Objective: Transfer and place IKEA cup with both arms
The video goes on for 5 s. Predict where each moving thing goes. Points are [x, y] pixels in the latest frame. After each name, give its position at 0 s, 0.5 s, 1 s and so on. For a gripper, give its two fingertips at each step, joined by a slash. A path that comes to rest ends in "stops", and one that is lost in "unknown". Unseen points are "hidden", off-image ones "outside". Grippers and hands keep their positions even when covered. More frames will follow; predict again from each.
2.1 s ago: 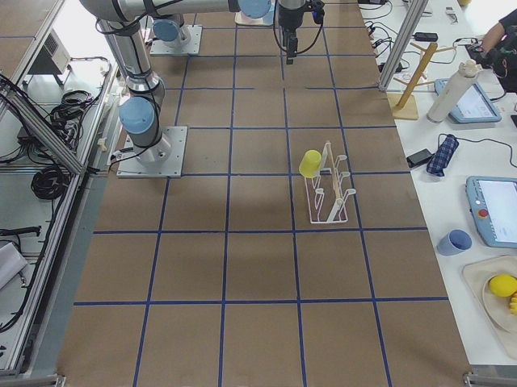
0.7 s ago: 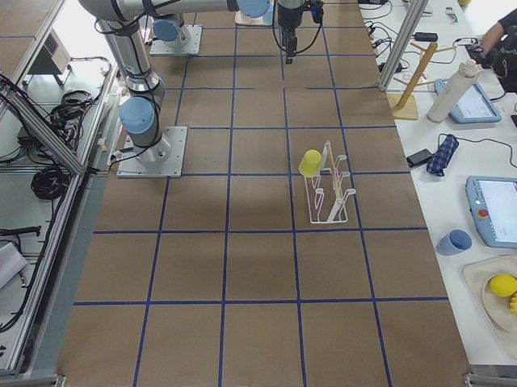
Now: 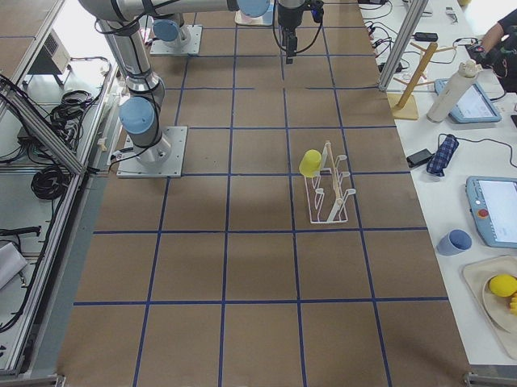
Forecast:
yellow cup: [310, 163] [310, 163] [310, 163] [310, 163] [310, 163] [310, 163] [310, 163] [310, 162] [309, 162] [305, 145] [300, 120]
robot's right gripper: [286, 48]/[289, 64] [286, 48]/[290, 64] [286, 48]/[289, 64] [286, 48]/[290, 65] [298, 67]/[300, 85] [311, 111]/[316, 131] [313, 138]/[316, 158] [311, 150]/[315, 170] [311, 155]/[314, 170] [313, 148]/[316, 163] [304, 124]/[306, 139]

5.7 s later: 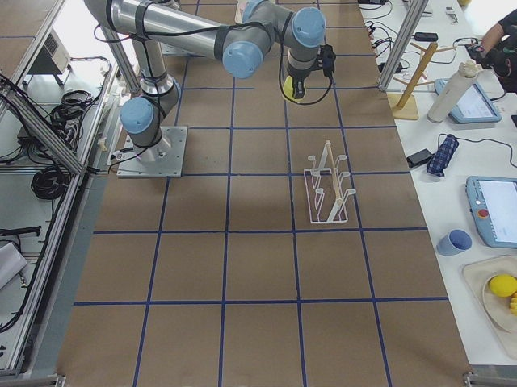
robot's left gripper: outside [277, 5]/outside [276, 10]/outside [273, 12]/outside [269, 12]/outside [268, 12]/outside [269, 10]/outside [269, 6]/[271, 2] [269, 5]/[269, 4] [270, 4]/[270, 3] [276, 11]/[277, 10]
robot's right gripper: [294, 78]/[296, 96] [287, 35]/[287, 55] outside/[284, 18] outside/[277, 1] outside outside/[275, 1] outside/[274, 5] outside/[274, 7] outside/[275, 10] outside/[283, 23] [292, 18]/[287, 45]

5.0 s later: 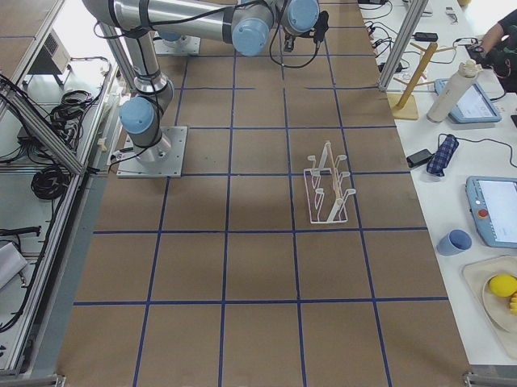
robot's left gripper: [276, 10]/[276, 9] [275, 27]/[275, 26] [277, 23]/[278, 23] [277, 4]/[277, 4] outside outside outside outside stops
robot's right gripper: [293, 16]/[288, 43] [287, 45]/[281, 68] [284, 57]/[281, 74] [286, 57]/[284, 73] [288, 58]/[287, 74] stops

